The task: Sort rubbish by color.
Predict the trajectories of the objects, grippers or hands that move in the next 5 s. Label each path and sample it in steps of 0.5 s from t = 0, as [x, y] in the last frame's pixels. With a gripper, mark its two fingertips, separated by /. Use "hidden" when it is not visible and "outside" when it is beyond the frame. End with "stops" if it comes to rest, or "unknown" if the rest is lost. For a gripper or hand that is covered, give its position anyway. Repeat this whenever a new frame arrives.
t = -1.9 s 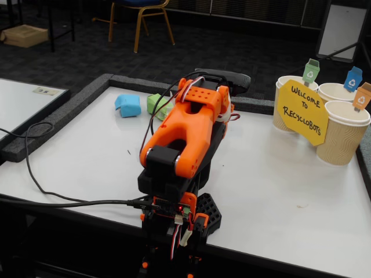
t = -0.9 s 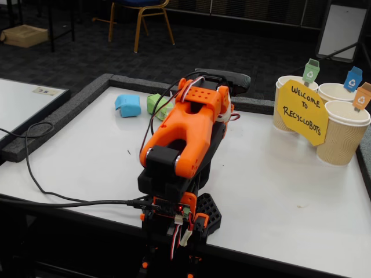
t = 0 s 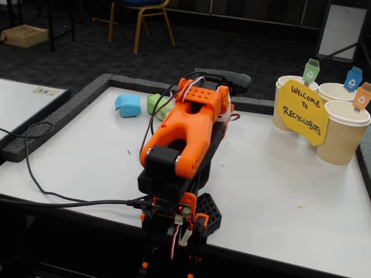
gripper: [217, 147]/[217, 147] [217, 147]/[217, 147] [217, 147]/[217, 147] [217, 147]/[217, 147] [217, 147]/[217, 147] [217, 147]/[217, 147] [212, 140]/[212, 140] [198, 97]/[198, 97] [190, 71]/[190, 71] [191, 76]/[191, 75] [201, 84]/[201, 84]

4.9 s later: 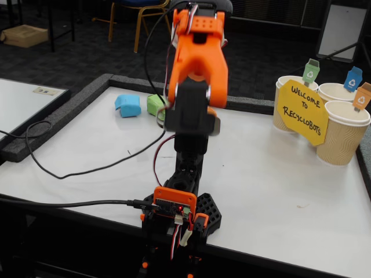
orange crumpled paper: [202, 116] [202, 116] [202, 116] [202, 116] [202, 116] [202, 116] [202, 116] [200, 115] [199, 114] [203, 110] [217, 90]
gripper: [202, 80]/[202, 80] [200, 90]/[200, 90] [197, 101]/[197, 99] [199, 104]/[199, 100] [207, 109]/[205, 105] [207, 113]/[205, 109] [216, 123]/[212, 116] [208, 119]/[204, 111] [204, 126]/[203, 123] [206, 122]/[205, 120] [213, 88]/[212, 87]

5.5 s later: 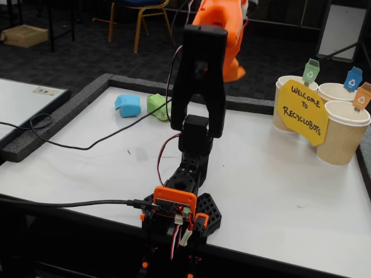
orange crumpled paper: [231, 71] [258, 65] [271, 62] [288, 41] [300, 62] [328, 63] [351, 78] [356, 88] [348, 104] stops
gripper: [227, 75]/[227, 73] [245, 78]/[245, 75] [265, 83]/[265, 80] [277, 53]/[277, 50] [285, 71]/[285, 69] [316, 73]/[317, 70] [345, 88]/[346, 86] [344, 96]/[347, 90] [344, 98]/[349, 87] [333, 78]/[334, 76] [247, 56]/[247, 56]

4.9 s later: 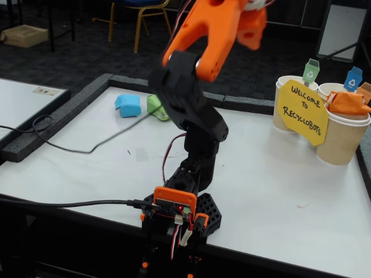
green crumpled paper: [161, 107] [161, 107] [161, 107] [161, 107] [161, 107] [161, 107] [161, 107] [161, 107] [160, 100] [159, 93] [167, 84]
gripper: [260, 48]/[260, 48] [207, 86]/[207, 86] [172, 88]/[172, 88] [167, 90]/[167, 90] [159, 82]/[159, 82] [148, 84]/[148, 84] [159, 95]/[162, 92] [158, 101]/[166, 95] [158, 117]/[165, 112] [162, 115]/[164, 114] [167, 84]/[167, 83]

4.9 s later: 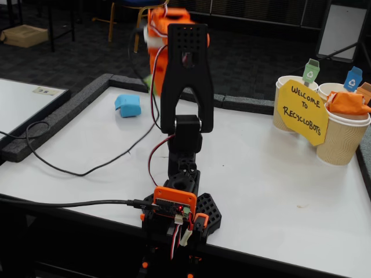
green crumpled paper: [158, 87] [201, 71] [243, 55] [266, 57] [273, 63] [281, 60] [296, 51] [296, 62] [303, 64] [306, 66] [303, 76]
gripper: [164, 95]/[165, 94] [207, 61]/[208, 59] [245, 56]/[245, 53] [261, 61]/[261, 58] [271, 78]/[272, 75] [281, 68]/[282, 65] [295, 56]/[296, 54] [295, 74]/[296, 72] [304, 72]/[306, 69] [305, 69]/[310, 58] [301, 72]/[306, 61]

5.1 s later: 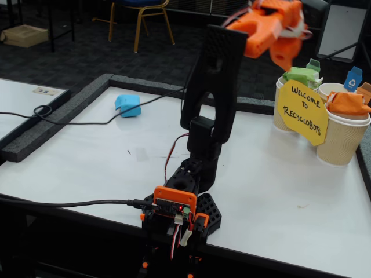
gripper: [293, 69]/[298, 59] [232, 47]/[234, 41] [207, 61]/[208, 56] [163, 74]/[161, 66] [156, 81]/[154, 73] [150, 86]/[147, 79] [137, 87]/[132, 82] [138, 95]/[134, 95] [137, 94]/[129, 93] [155, 95]/[144, 92] [146, 95]/[134, 92]

